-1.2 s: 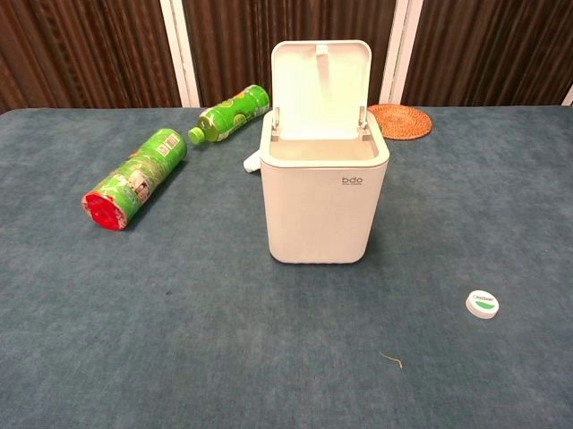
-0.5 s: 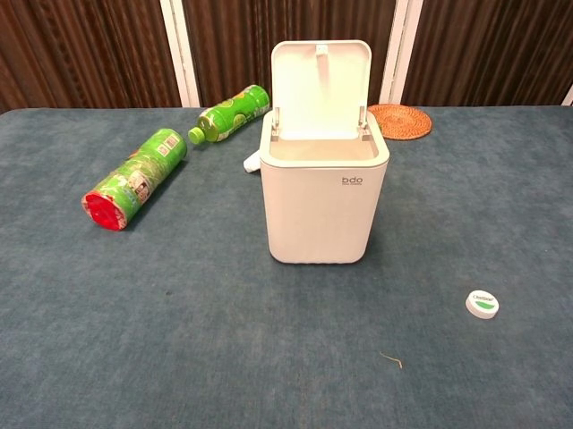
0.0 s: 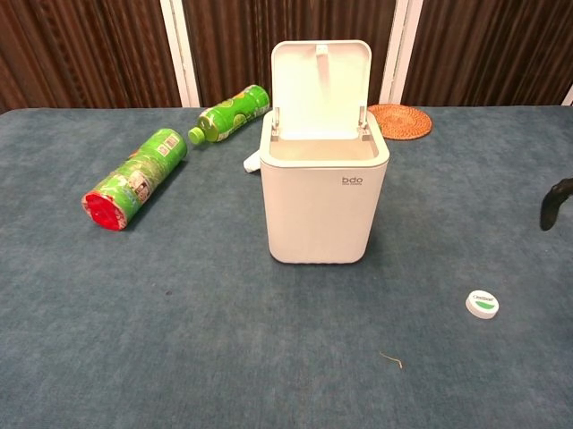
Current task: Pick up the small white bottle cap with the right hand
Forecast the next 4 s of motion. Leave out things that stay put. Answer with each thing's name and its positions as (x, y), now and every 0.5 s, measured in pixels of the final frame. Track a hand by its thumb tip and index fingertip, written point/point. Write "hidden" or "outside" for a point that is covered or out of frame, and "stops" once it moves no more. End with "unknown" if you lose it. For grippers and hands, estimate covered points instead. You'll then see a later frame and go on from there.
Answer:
small white bottle cap: (482, 305) (482, 305) (482, 305) (480, 304) (483, 282) (501, 182) (432, 118) hidden hidden
right robot hand: (571, 256)/(545, 228) (528, 291)/(497, 261) (507, 309)/(474, 279) (497, 312)/(470, 287) (498, 292)/(476, 267) (515, 194)/(495, 164) (445, 130)/(429, 101) (380, 145)/(360, 101) (485, 131)/(462, 41)

